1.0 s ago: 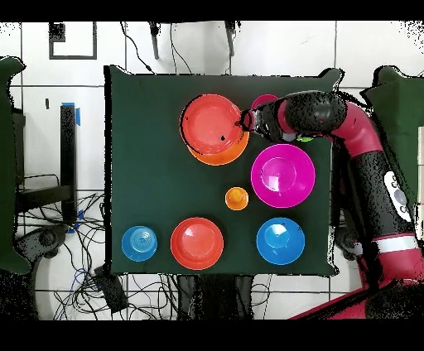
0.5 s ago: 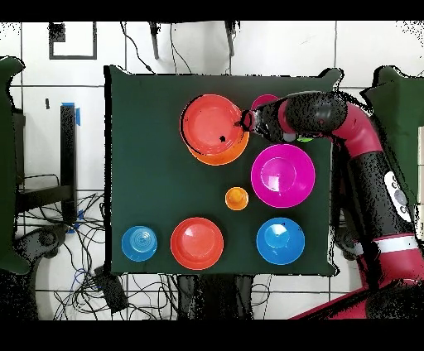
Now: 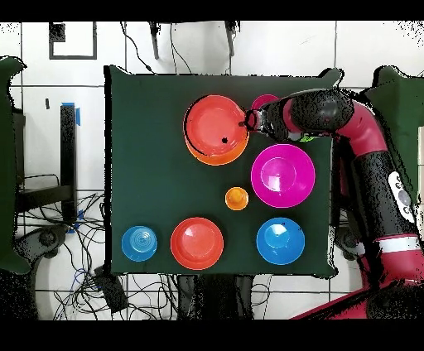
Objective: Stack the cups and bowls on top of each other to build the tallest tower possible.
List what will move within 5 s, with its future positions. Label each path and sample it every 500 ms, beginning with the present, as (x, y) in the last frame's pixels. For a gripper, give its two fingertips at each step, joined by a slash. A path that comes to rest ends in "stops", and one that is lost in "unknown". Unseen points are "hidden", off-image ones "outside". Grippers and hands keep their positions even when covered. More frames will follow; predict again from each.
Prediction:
coral red bowl: (215, 126) (220, 124) (222, 125) (223, 125) (223, 126) (222, 126) (221, 127) (221, 126) (219, 124) (219, 124) (222, 121)

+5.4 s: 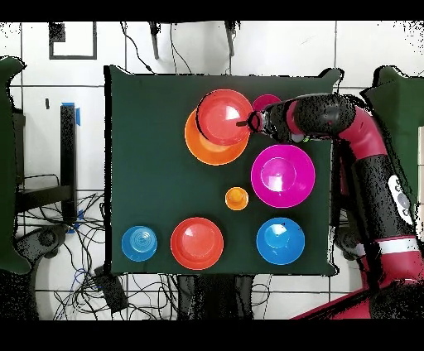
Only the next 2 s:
gripper: (240, 123)/(250, 123) (238, 125)/(249, 124) (241, 120)/(253, 118) (219, 115)/(232, 111) (176, 116)/(190, 111)

